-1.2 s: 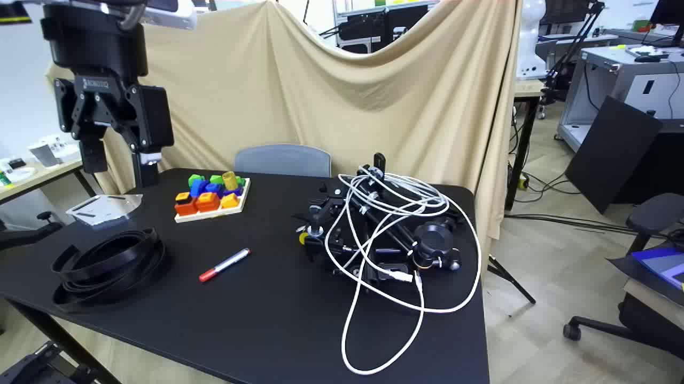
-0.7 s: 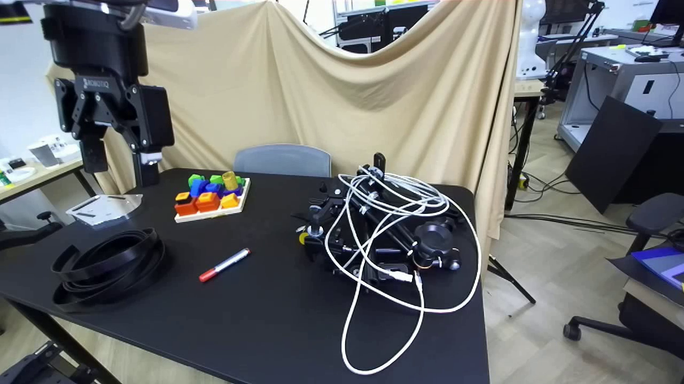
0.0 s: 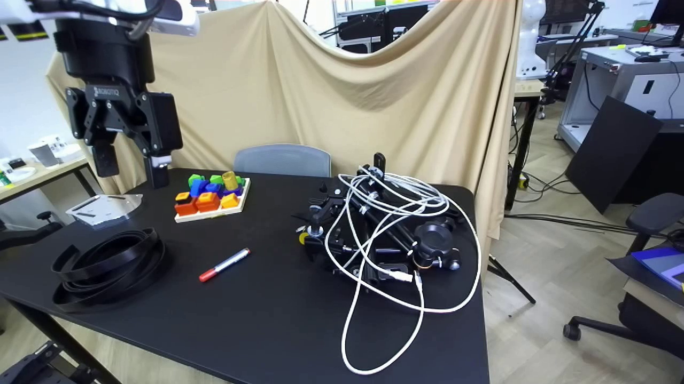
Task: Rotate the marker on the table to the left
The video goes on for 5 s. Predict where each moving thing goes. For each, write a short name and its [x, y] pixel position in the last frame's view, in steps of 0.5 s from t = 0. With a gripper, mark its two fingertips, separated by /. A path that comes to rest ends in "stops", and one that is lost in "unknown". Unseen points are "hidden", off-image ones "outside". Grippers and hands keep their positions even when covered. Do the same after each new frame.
marker with red cap: [224, 266] [224, 266] [224, 266] [224, 266] [224, 266] [224, 266] [224, 266] [224, 266] [223, 264] [221, 262] [223, 252]
black two-finger gripper: [109, 175]/[157, 188] [138, 193]/[177, 207] [167, 210]/[197, 225] [187, 224]/[211, 240] [193, 237]/[216, 252] [203, 252]/[226, 266] [214, 256]/[232, 266] [223, 258]/[232, 264] [226, 257]/[231, 263] [225, 257]/[230, 262] [226, 246]/[232, 251]

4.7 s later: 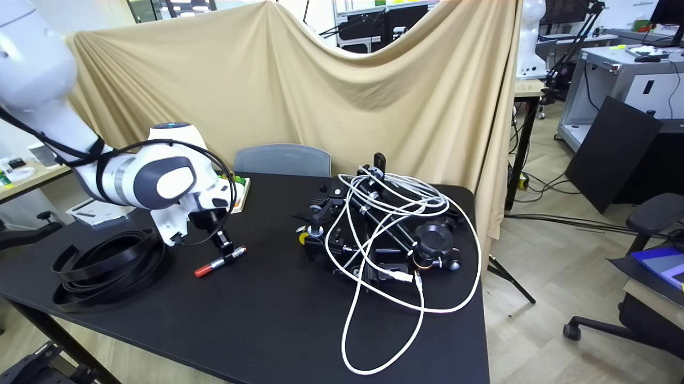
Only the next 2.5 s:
marker with red cap: [220, 262] [224, 246] [224, 239] [222, 238] [224, 240] [228, 241]
black two-finger gripper: [224, 257]/[230, 262] [227, 241]/[233, 245] [225, 233]/[231, 236] [223, 232]/[229, 234] [216, 233]/[229, 235] [205, 232]/[232, 233]

